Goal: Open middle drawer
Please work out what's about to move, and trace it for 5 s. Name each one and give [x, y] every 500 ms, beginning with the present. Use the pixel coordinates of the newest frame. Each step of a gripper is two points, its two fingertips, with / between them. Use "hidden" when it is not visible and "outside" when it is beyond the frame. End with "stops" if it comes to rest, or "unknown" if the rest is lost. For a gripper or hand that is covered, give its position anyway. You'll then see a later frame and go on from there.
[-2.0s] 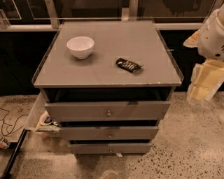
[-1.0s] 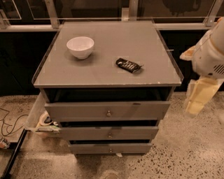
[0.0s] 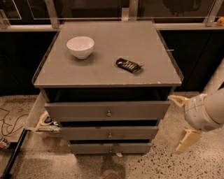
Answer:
robot gripper: [169, 97]/[178, 151] [167, 96]/[178, 151] [165, 99]/[175, 153] [159, 110]/[167, 158] [154, 116]/[161, 162] [150, 121]/[157, 165] [145, 125]/[151, 167] [139, 128]/[144, 167] [136, 127]/[139, 164] [135, 123]/[137, 158] [134, 121]/[135, 155]

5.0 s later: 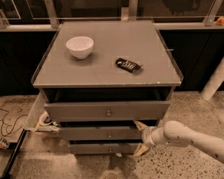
gray drawer with metal knob: [109, 131] [109, 131] [109, 131] [109, 132] [109, 132] [109, 133] [109, 133] [109, 135] [109, 135] stops
robot gripper: [134, 121]/[135, 155] [135, 121]/[135, 153] [136, 121]/[135, 151] [136, 121]/[134, 148] [133, 123]/[132, 141] [132, 125]/[131, 136] [132, 126]/[131, 137] [132, 128]/[131, 139] [132, 129]/[131, 140] [132, 130]/[131, 141] [134, 128]/[133, 148]

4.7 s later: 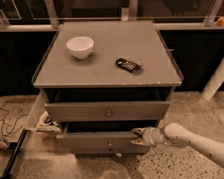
gray drawer with metal knob: [109, 136] [109, 137] [109, 138] [109, 139] [108, 140] [108, 141] [108, 141] [108, 145] [108, 146] stops
robot gripper: [132, 130]/[131, 141] [134, 127]/[134, 151] [135, 129]/[133, 150] [134, 134]/[132, 147] [134, 137]/[133, 149] [134, 139]/[133, 150] [135, 139]/[133, 151] [136, 147]/[134, 159] [136, 150]/[135, 163] [139, 151]/[138, 167] [145, 151]/[146, 178]

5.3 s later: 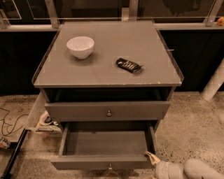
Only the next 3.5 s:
robot gripper: [146, 152]/[147, 178] [146, 152]/[143, 171] [146, 152]/[142, 167] [146, 152]/[142, 167] [146, 152]/[143, 166] [146, 152]/[143, 167] [146, 152]/[143, 172] [146, 152]/[146, 178]

